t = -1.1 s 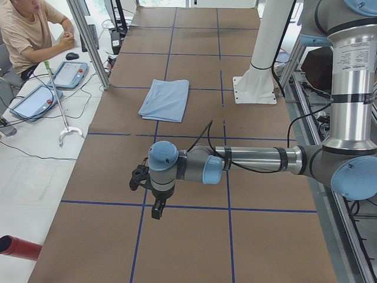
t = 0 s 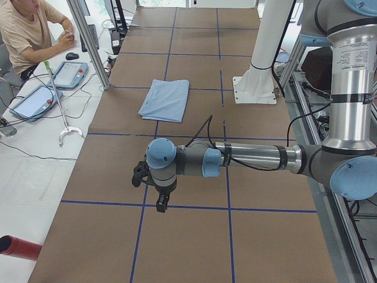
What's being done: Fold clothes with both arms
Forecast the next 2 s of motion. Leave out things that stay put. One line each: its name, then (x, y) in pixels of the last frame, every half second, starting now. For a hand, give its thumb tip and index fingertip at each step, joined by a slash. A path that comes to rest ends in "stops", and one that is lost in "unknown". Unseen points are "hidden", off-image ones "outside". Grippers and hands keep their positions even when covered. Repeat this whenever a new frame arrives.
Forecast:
white reacher tool with green handle: (61, 108) (61, 107) (61, 107) (60, 105) (59, 100)
human hand on the left: (70, 36)/(74, 38) (62, 45)/(64, 48) (55, 54)/(55, 58) (49, 60)/(48, 65) (46, 57)/(47, 62)

